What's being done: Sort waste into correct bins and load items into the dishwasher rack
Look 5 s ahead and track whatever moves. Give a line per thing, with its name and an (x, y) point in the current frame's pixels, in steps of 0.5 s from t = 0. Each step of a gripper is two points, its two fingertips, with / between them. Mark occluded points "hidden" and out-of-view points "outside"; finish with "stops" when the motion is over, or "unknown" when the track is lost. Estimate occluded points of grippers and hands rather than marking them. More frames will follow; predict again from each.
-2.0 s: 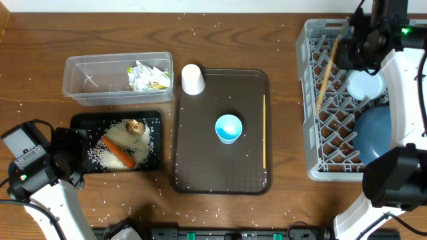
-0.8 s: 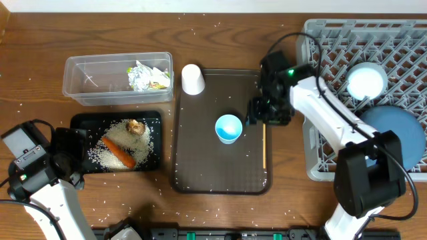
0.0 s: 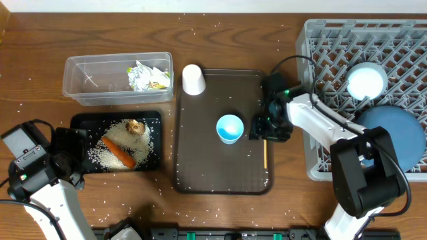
wooden chopstick: (265, 131) (261, 131) (260, 133) (292, 82) (332, 52) (321, 78) (316, 86) stops
robot's left gripper: (77, 169)/(80, 134) (77, 169)/(80, 134) (77, 169)/(80, 134) (77, 169)/(80, 134) (77, 169)/(80, 134) (77, 169)/(80, 134) (77, 169)/(80, 134) (77, 169)/(80, 134) (77, 169)/(80, 134) (77, 169)/(81, 134) (127, 180)/(133, 146)
robot's right gripper: (252, 138)/(268, 140) (260, 141)/(263, 141) (260, 142)/(260, 142) (287, 95)/(287, 95) (337, 64)/(337, 64) (325, 69)/(341, 69) (311, 82)/(330, 85) (281, 94)/(309, 94) (271, 96)/(304, 94) stops

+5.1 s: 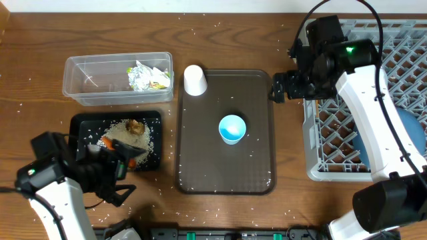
light blue cup: (232, 129) (232, 129) (232, 129) (232, 129) (232, 129) (232, 129) (233, 134) (228, 136) (226, 137) (227, 124) (231, 107)
robot's left gripper: (134, 183)/(144, 150) (141, 167)/(172, 147) (140, 163)/(172, 139) (181, 141)/(214, 122) (196, 141)/(222, 130) (205, 144)/(231, 136) (207, 148)/(226, 142) (209, 144)/(218, 141) (214, 144)/(215, 144) (214, 129)/(215, 129) (223, 114)/(224, 114)

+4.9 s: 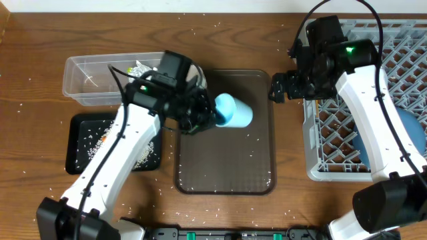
light blue cup: (234, 111) (221, 92) (217, 85) (219, 76) (230, 68) (239, 68) stops
robot's left gripper: (224, 119)/(224, 118) (215, 103)/(216, 103) (212, 99)/(212, 98) (213, 87)/(213, 86) (229, 80)/(229, 80) (234, 79)/(234, 79) (234, 79)/(234, 79) (236, 82)/(236, 81) (236, 83)/(237, 82) (237, 83)/(237, 82) (235, 89)/(239, 76)
robot's right gripper: (271, 96)/(304, 94) (269, 95)/(302, 96) (260, 67)/(265, 77) (261, 64)/(257, 83) (254, 58)/(251, 82) (246, 56)/(245, 83) (246, 57)/(245, 80) (245, 55)/(244, 76) (240, 59)/(240, 78) stops

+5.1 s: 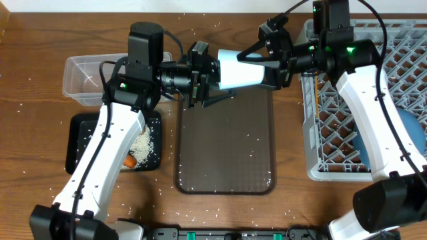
light blue cup: (241, 69) (255, 60) (270, 52) (320, 58) (395, 77) (425, 96) (420, 109) (421, 109) hidden (421, 109) (421, 109)
robot's left gripper: (235, 89)/(239, 75) (219, 79)/(223, 66) (163, 128)/(174, 111) (132, 149)/(155, 122) stops
robot's right gripper: (238, 61)/(239, 78) (245, 55)/(246, 71) (262, 46)/(265, 60) (322, 50)/(330, 64) (413, 65)/outside outside (426, 86)/outside outside (301, 19)/(329, 26) (207, 35)/(237, 27) (179, 72)/(205, 59)

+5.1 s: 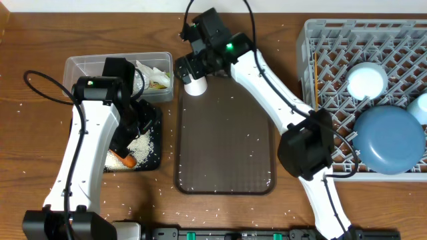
pale pink cup: (195, 80) (195, 80) (195, 81) (195, 81) (203, 74) (260, 41) (379, 33) (387, 49) (395, 66) (396, 69) (396, 69)
robot's right gripper: (177, 74)/(203, 61) (183, 80)/(208, 66) (181, 86)/(202, 72) (187, 84)/(203, 74) (192, 79)/(206, 71) (254, 29)/(272, 25) (405, 26)/outside (419, 41)/outside (400, 45)/outside (404, 62)/outside (356, 115)/(398, 128)

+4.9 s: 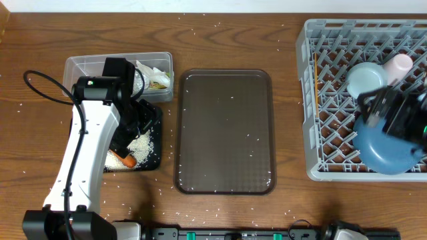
robot's right gripper: (360, 103)/(401, 117) (349, 135)/(390, 149) (349, 135)/(390, 149) (345, 147)/(386, 160) (336, 145)/(380, 145) (302, 141)/(338, 130) (298, 141)/(333, 126) (299, 139)/(334, 127) (295, 142)/(328, 133) stops

